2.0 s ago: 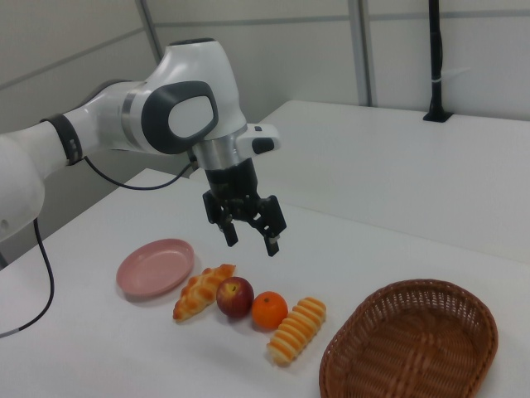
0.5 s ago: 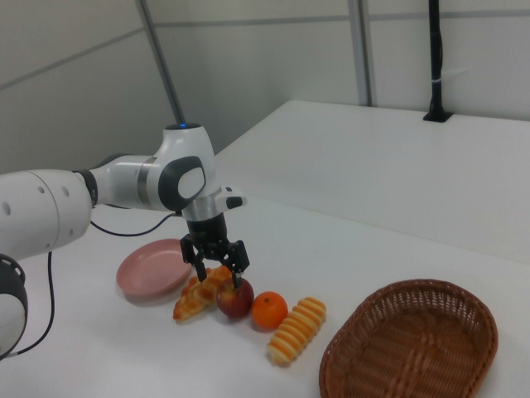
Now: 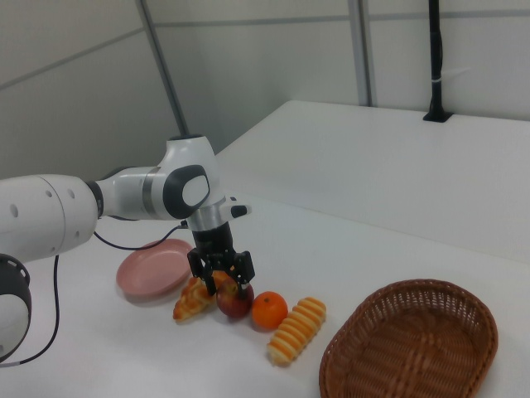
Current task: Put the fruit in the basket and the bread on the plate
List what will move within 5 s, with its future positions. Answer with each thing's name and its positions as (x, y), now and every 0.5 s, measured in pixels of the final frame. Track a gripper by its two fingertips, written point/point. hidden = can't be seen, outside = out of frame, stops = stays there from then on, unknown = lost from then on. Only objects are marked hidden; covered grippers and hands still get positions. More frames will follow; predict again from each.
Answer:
red apple: (234, 297) (263, 288) (291, 279) (325, 295) (366, 345) (390, 373) stops
striped bread roll: (296, 331) (296, 331) (296, 331) (296, 331) (296, 331) (296, 331) (296, 331) (296, 331) (295, 321) (293, 310) (287, 298)
gripper: (244, 298)/(215, 294) (243, 298)/(217, 295) (262, 267)/(236, 259) (368, 324)/(335, 307) (400, 390)/(366, 370) (396, 370)/(353, 348) (343, 328)/(304, 315) (322, 336)/(285, 324) (303, 337)/(277, 330) (295, 337)/(289, 336) (279, 296)/(274, 295)

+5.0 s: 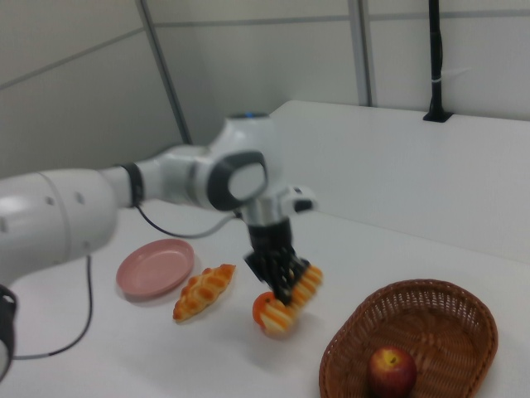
striped bread roll: (291, 299) (223, 280) (155, 261) (134, 267) (136, 273) stops
orange: (270, 310) (270, 310) (270, 310) (270, 310) (270, 310) (270, 310) (270, 310) (274, 306) (294, 288) (313, 270) (345, 273)
gripper: (284, 302)/(279, 300) (191, 258)/(186, 258) (142, 258)/(139, 258) (125, 268)/(122, 268) (145, 258)/(128, 258) (212, 262)/(188, 256) (272, 302)/(245, 292) (277, 315)/(250, 305) (284, 318)/(262, 312) (293, 294)/(271, 288) (391, 285)/(363, 275)

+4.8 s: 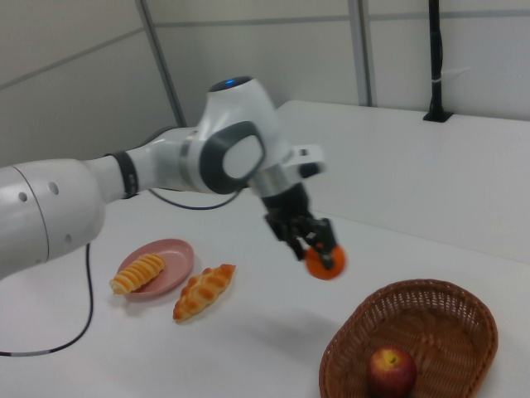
orange: (325, 260) (371, 291) (418, 323) (421, 325) stops
croissant: (203, 292) (203, 292) (203, 292) (203, 292) (205, 292) (210, 293) (215, 293) (217, 276) (196, 273) (171, 273) (161, 273)
gripper: (328, 267)/(303, 260) (430, 338)/(402, 326) (422, 318)/(389, 304) (314, 271)/(281, 262) (224, 267)/(195, 259) (220, 297)/(195, 288) (221, 296)/(209, 291) (223, 276)/(219, 274) (179, 256)/(174, 254) (162, 262)/(149, 261) (174, 255)/(148, 252)

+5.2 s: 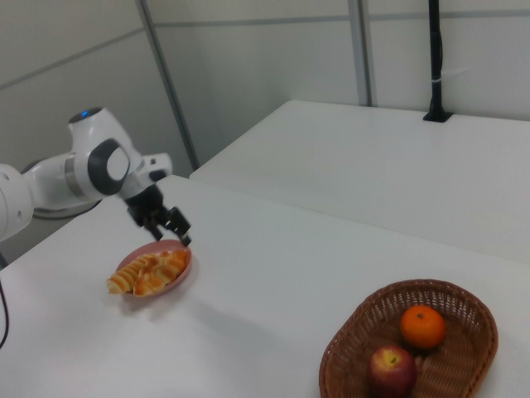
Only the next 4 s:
gripper: (188, 243)/(162, 238) (223, 235)/(199, 224) (216, 251)/(190, 238) (242, 266)/(214, 244) (233, 237)/(202, 216) (226, 242)/(195, 221) (225, 239)/(194, 218) stops

